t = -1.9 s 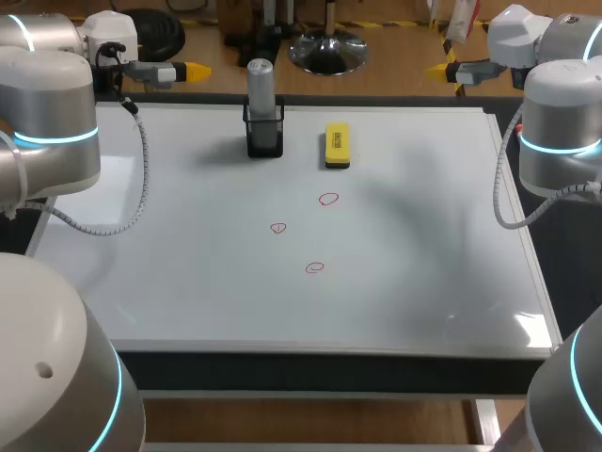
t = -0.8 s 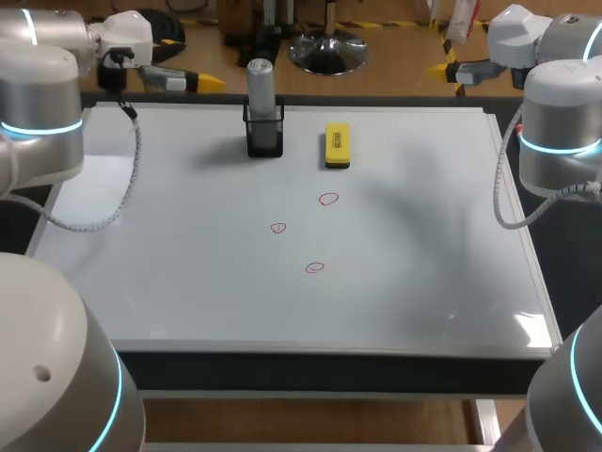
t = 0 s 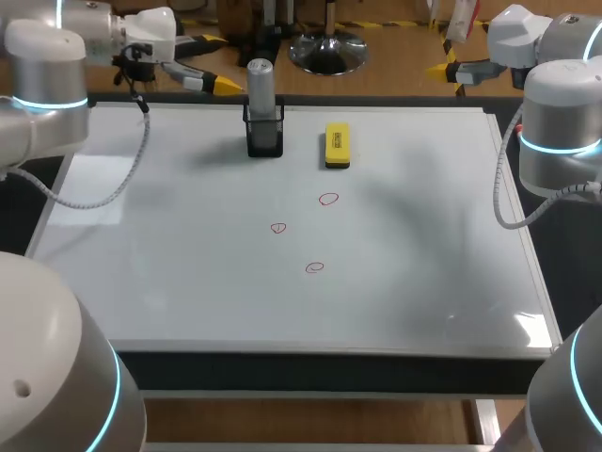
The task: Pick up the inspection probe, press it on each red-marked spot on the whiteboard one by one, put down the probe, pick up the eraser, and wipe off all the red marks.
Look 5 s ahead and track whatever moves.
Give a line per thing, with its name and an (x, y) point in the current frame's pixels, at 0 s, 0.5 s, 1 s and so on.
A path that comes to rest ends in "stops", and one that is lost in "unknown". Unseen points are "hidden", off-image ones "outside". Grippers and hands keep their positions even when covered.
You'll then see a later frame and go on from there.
silver can-shaped probe: (262, 104) (262, 104) (262, 104) (262, 104) (263, 98) (263, 92) (263, 82) (262, 69) (244, 58) (216, 56) (183, 73)
robot's left gripper: (233, 63) (253, 72) (267, 79) (275, 78) (273, 78) (273, 74) (274, 65) (272, 50) (260, 33) (225, 32) (191, 49)

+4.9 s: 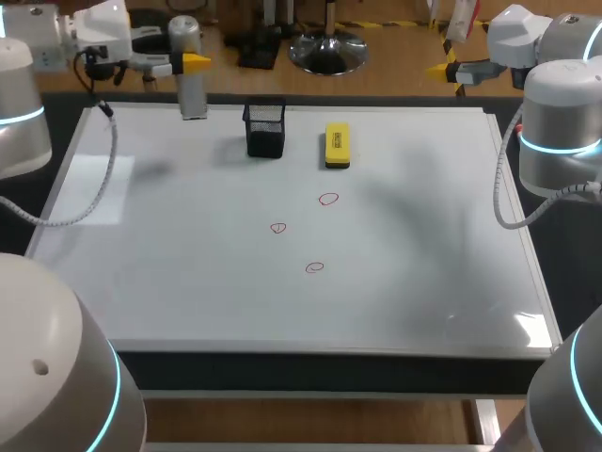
silver can-shaped probe: (189, 68) (158, 92) (151, 102) (145, 110) stops
robot's left gripper: (198, 46) (167, 70) (153, 86) stops
robot's right gripper: (455, 50) (455, 50) (455, 50) (455, 50) (440, 60) (416, 63) (394, 68) (384, 69) (382, 69) (359, 103) (346, 125)

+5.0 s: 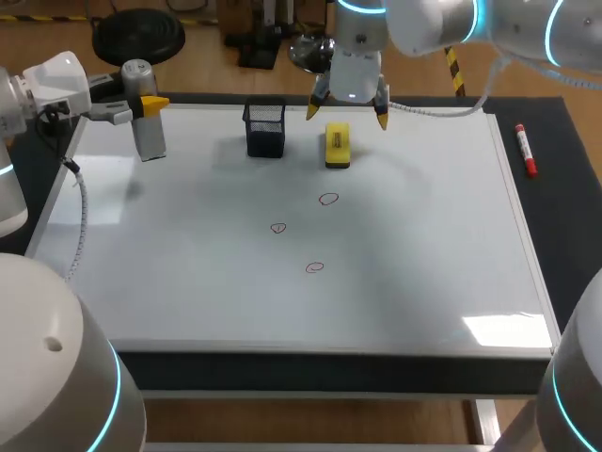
silver can-shaped probe: (145, 110) (145, 110) (145, 110) (145, 110) (145, 110) (145, 110) (145, 110) (145, 110) (145, 110) (173, 125) (201, 139)
yellow whiteboard eraser: (338, 145) (338, 145) (338, 145) (364, 142) (391, 138) (418, 135) (455, 148) (459, 150) (464, 153) stops
robot's left gripper: (152, 87) (152, 87) (152, 87) (152, 87) (152, 87) (152, 87) (152, 87) (152, 87) (152, 87) (159, 88) (201, 104)
robot's right gripper: (346, 125) (342, 139) (340, 143) (343, 140) (373, 131) (420, 133) (457, 147) (465, 151) stops

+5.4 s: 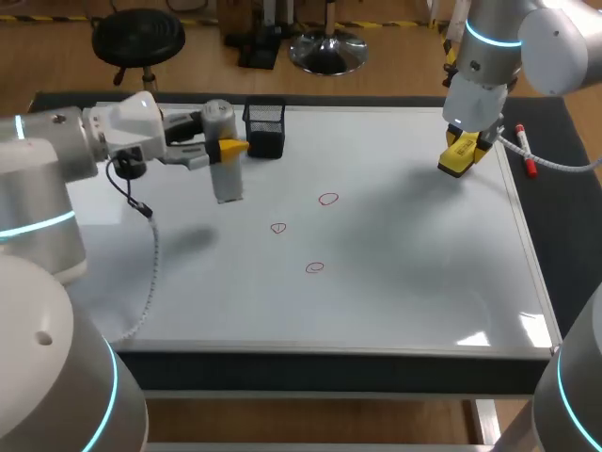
silver can-shaped probe: (223, 151) (248, 170) (267, 183) (273, 185) (275, 186) (275, 185) (260, 183) (228, 184) (191, 198) (169, 213) (163, 220)
robot's left gripper: (233, 128) (261, 155) (278, 162) (285, 164) (286, 165) (286, 165) (275, 158) (237, 161) (199, 171) (169, 189) (161, 197)

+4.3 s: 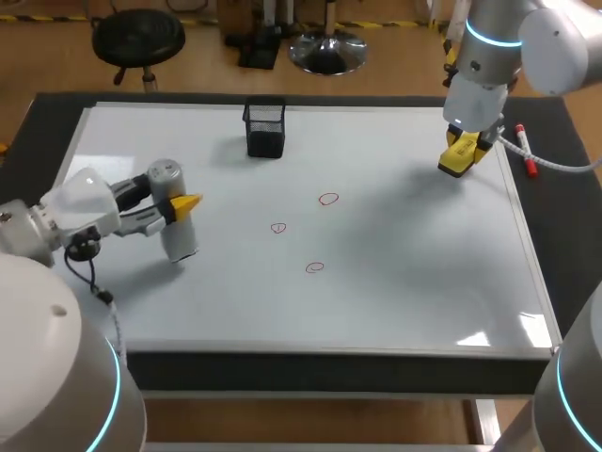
silver can-shaped probe: (172, 210) (165, 217) (158, 224) stops
yellow whiteboard eraser: (464, 153) (464, 153) (464, 153) (440, 159) (410, 168) (371, 182) (327, 199) (294, 209) (276, 214) (266, 218) (269, 222)
robot's left gripper: (180, 184) (162, 195) stops
robot's right gripper: (465, 151) (465, 151) (465, 151) (462, 153) (422, 162) (364, 178) (318, 197) (295, 205) (273, 209) (266, 215) (269, 219)

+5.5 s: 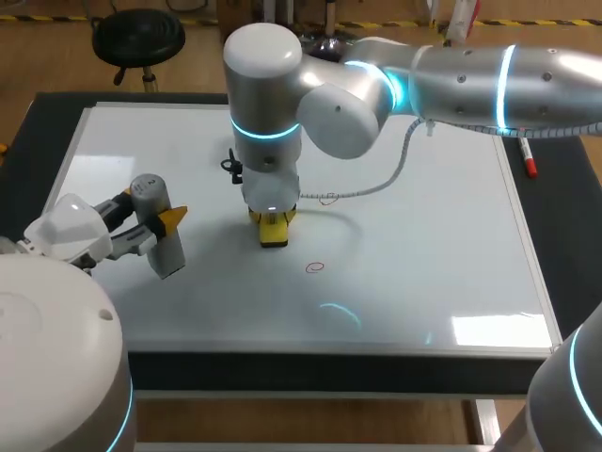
silver can-shaped probe: (158, 226) (158, 226) (158, 226) (158, 226) (158, 226) (158, 225) (158, 225) (163, 222) (168, 219) (197, 202) (232, 182)
yellow whiteboard eraser: (273, 220) (289, 218) (296, 209) (339, 177) (408, 160) (460, 153) (471, 154) stops
robot's left gripper: (161, 198) (162, 198) (161, 198) (161, 198) (161, 198) (161, 198) (161, 198) (162, 198) (169, 196) (199, 171) (241, 157)
robot's right gripper: (273, 218) (290, 216) (297, 207) (339, 174) (410, 156) (462, 151) (473, 153) stops

